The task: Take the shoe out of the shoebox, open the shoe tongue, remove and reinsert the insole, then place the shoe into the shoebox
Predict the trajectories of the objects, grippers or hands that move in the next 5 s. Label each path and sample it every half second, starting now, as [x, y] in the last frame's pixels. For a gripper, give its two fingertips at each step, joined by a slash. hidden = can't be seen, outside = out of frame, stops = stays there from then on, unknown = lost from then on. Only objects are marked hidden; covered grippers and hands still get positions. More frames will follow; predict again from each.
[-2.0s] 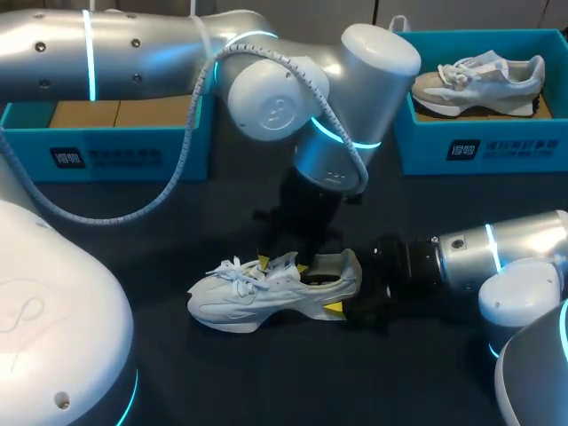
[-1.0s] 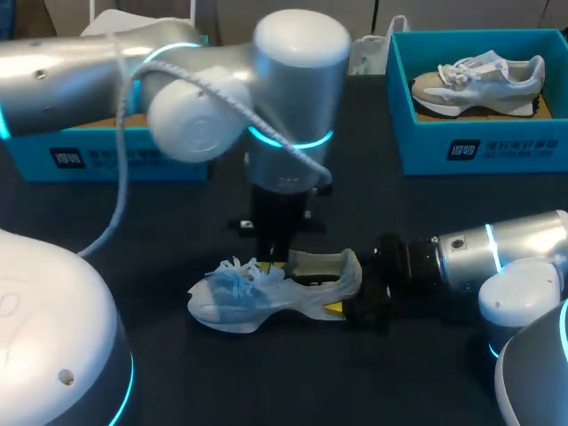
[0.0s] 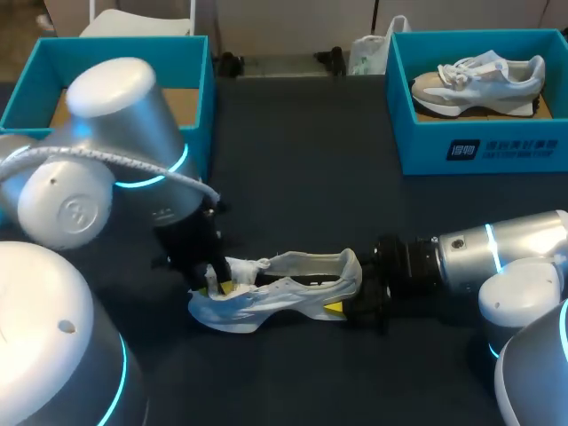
robot's left gripper: [213, 293]/[224, 291] [195, 292]/[225, 284] [212, 236]/[239, 233] [250, 208]/[253, 209] [259, 217]/[260, 218] [281, 240]/[281, 240] [303, 264]/[303, 264] [305, 268]/[305, 269] [307, 271]/[307, 272] [303, 282]/[303, 282] [298, 290]/[298, 291]

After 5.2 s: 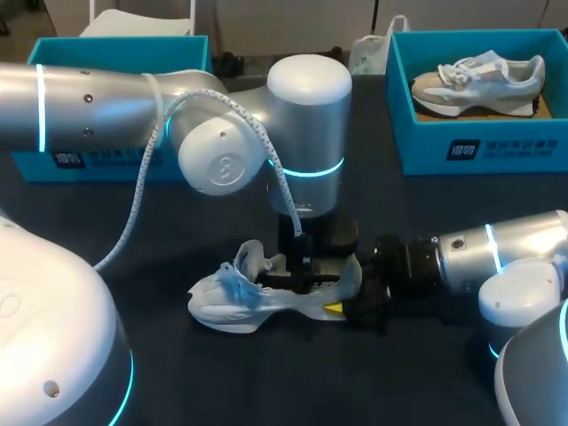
robot's left gripper: [297, 286]/[296, 297] [295, 286]/[295, 303] [296, 281]/[296, 297] [296, 285]/[296, 286] [292, 284]/[292, 285] [284, 276]/[284, 276] [280, 267]/[280, 268] [298, 258]/[297, 279] [306, 261]/[308, 283] [313, 264]/[316, 283] [318, 263]/[322, 282]

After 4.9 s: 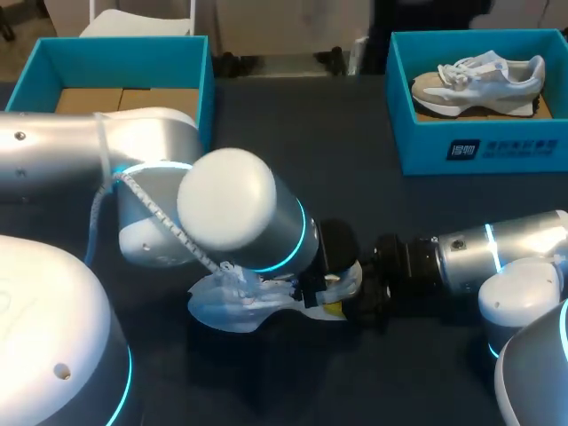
blue and black insole: [280, 283] hidden hidden [289, 280] [292, 278] [294, 276] [295, 275] [295, 275] [297, 272] [309, 258] [335, 232]
robot's left gripper: [318, 263]/[321, 281] [323, 263]/[327, 274] [331, 251]/[332, 254] [334, 241]/[341, 263] [321, 236]/[338, 285] [318, 241]/[332, 281] [316, 247]/[327, 275] [313, 250]/[321, 273] [317, 258]/[320, 267] [334, 250]/[335, 252] [361, 216]/[362, 218]

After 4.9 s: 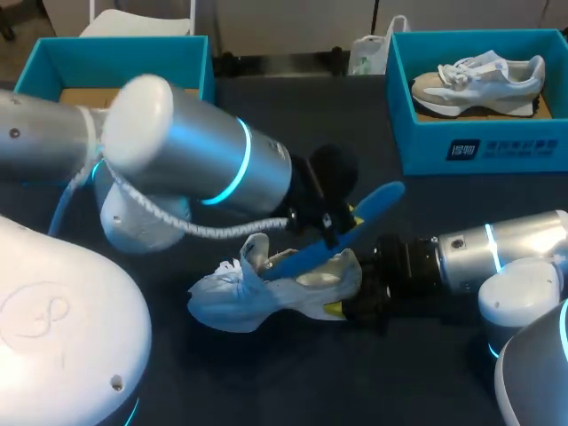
blue and black insole: [329, 237] [359, 214] [359, 172] [328, 137] [296, 109] [265, 109] [244, 112] [240, 118] stops
robot's left gripper: [356, 222]/[357, 224] [382, 197]/[383, 199] [382, 156]/[381, 158] [339, 141]/[338, 143] [305, 84]/[305, 86] [270, 93]/[269, 95] [248, 84]/[247, 86] [245, 88]/[244, 90] stops
robot's right gripper: [325, 309]/[325, 275] [325, 309]/[325, 275] [325, 309]/[325, 275] [325, 309]/[325, 275] [325, 309]/[325, 275] [325, 309]/[325, 275] [325, 309]/[325, 275] [325, 308]/[325, 273] [342, 308]/[342, 268] [359, 289]/[358, 249] [357, 286]/[358, 243]

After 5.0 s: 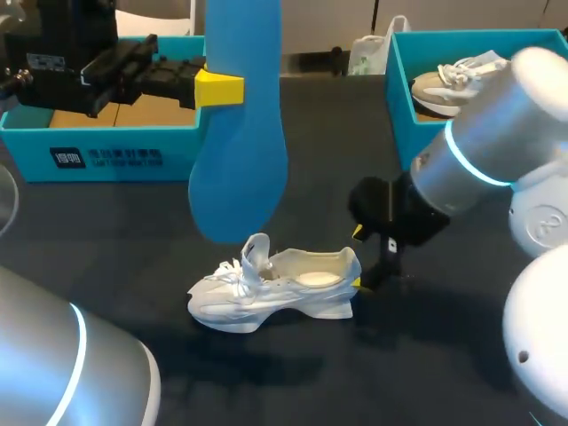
white sneaker: [275, 290] [275, 290] [275, 290] [275, 290] [275, 290] [275, 290] [274, 289] [271, 285] [264, 278] [258, 270] [265, 270]
robot's right gripper: [357, 286]/[358, 243] [343, 285]/[344, 239] [332, 283]/[333, 237] [320, 269]/[318, 224] [306, 259]/[303, 217] [308, 270]/[305, 230] [305, 274]/[303, 244] [301, 264]/[301, 262] [298, 263]/[299, 262] [291, 263]/[292, 262] [294, 271]/[296, 270]

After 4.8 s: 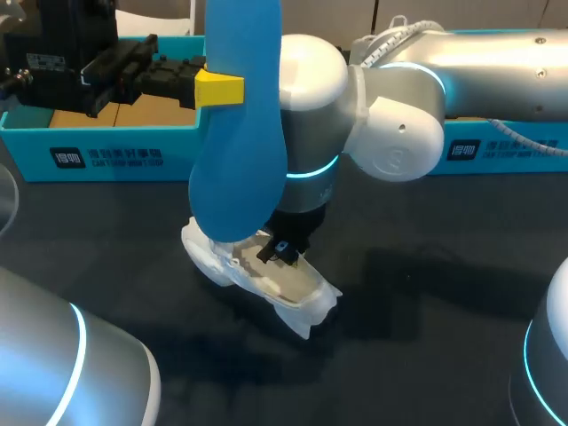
white sneaker: [259, 269] [273, 272] [291, 275] [308, 278] stops
robot's left gripper: [245, 88]/[244, 90] [245, 88]/[244, 90] [245, 88]/[244, 90] [245, 88]/[244, 90] [245, 88]/[244, 90] [245, 88]/[244, 90] [245, 88]/[244, 90] [245, 88]/[244, 90] [245, 88]/[244, 90] [245, 89]/[244, 90] [254, 99]/[253, 102]
robot's right gripper: [292, 265]/[294, 263] [298, 278]/[300, 277] [319, 288]/[321, 287] [331, 293]/[333, 293] [323, 291]/[343, 289] [315, 274]/[360, 269] [319, 230]/[361, 236] [344, 200]/[377, 218] [350, 147]/[368, 180] [354, 141]/[362, 177] [356, 128]/[355, 170]

